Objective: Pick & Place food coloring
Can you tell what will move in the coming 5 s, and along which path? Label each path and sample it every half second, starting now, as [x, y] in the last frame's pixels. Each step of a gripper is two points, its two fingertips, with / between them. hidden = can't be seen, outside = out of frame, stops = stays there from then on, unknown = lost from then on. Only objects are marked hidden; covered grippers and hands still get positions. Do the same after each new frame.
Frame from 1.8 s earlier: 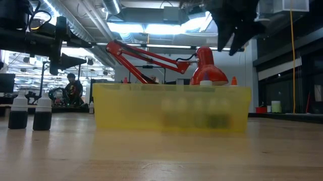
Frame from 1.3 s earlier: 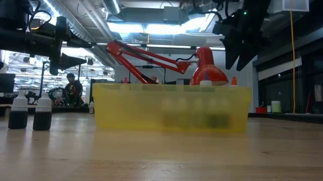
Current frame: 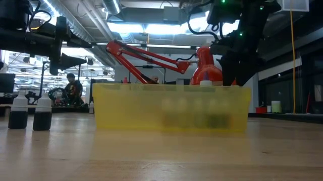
orange food coloring bottle: [234, 100] [241, 89] [248, 79] [253, 47] [239, 43] [213, 59] [187, 76] [180, 88] [185, 97] [188, 99] [188, 100]
robot's right gripper: [225, 90]/[236, 91] [233, 92]/[238, 92] [246, 70]/[250, 71] [256, 33]/[258, 36] [220, 9]/[220, 15] [182, 36]/[184, 41] [172, 59]/[176, 62] [180, 76]/[182, 78] [180, 83]/[182, 84] [183, 85]/[186, 87] [173, 59]/[178, 65]

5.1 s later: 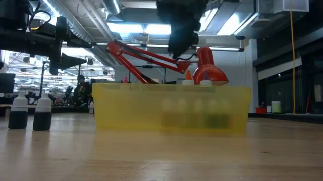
robot's right gripper: [169, 50]/[174, 57] outside/[149, 10] [142, 1]/[152, 14] outside/[189, 16] outside/[248, 2] outside/[280, 5] outside/[279, 24] [265, 36]/[260, 55] [261, 45]/[261, 60] stops

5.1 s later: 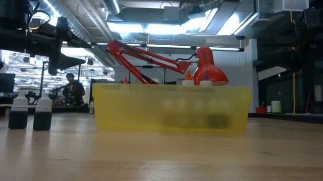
small white-capped dropper bottle: [91, 108] [91, 108] [91, 108] [91, 108] [91, 108] [91, 108] [91, 108] [91, 108] [91, 108] [91, 108] [93, 99]
robot's left gripper: [86, 62]/[92, 48] [80, 41]/[88, 31] [83, 18]/[96, 16] [81, 28]/[94, 33] [81, 61]/[93, 65] [83, 83]/[96, 87] [87, 95]/[98, 98] [87, 104]/[96, 106] [86, 108]/[95, 110] [90, 108]/[94, 109] [91, 103]/[94, 104]

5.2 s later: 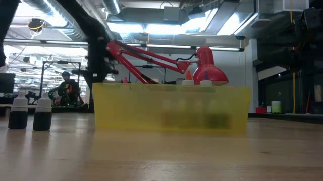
small white-capped dropper bottle: [94, 94] [96, 57] [98, 31] [124, 16] [151, 15] [164, 24] [161, 45] [147, 71] [142, 97] [145, 107] [146, 112]
robot's left gripper: [93, 93]/[96, 93] [96, 59]/[99, 58] [99, 32]/[101, 31] [127, 17]/[130, 15] [155, 14]/[157, 12] [163, 22]/[165, 20] [165, 47]/[167, 46] [147, 74]/[150, 74] [144, 98]/[146, 99] [150, 106]/[152, 107] [149, 109]/[152, 110]

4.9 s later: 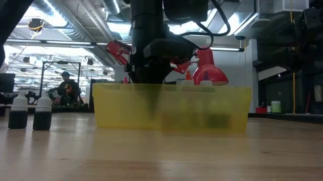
robot's left gripper: [149, 109]/[152, 110] [145, 109]/[151, 111] [139, 85]/[151, 85] [97, 71]/[105, 66] [35, 75]/[40, 69] outside outside outside outside outside outside

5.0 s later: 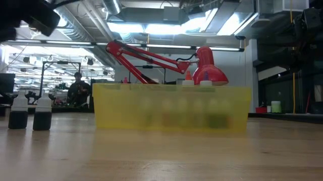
small dark-liquid dropper bottle: hidden [75, 48] [107, 53] [141, 70] [152, 95] [154, 111] stops
robot's left gripper: outside [54, 55]/[53, 55] [111, 52]/[111, 51] [145, 72]/[146, 72] [152, 96]/[153, 96] [154, 108]/[155, 108] [154, 106]/[157, 107] [153, 98]/[157, 99] [135, 79]/[147, 81] [81, 74]/[100, 76] [39, 83]/[65, 85]

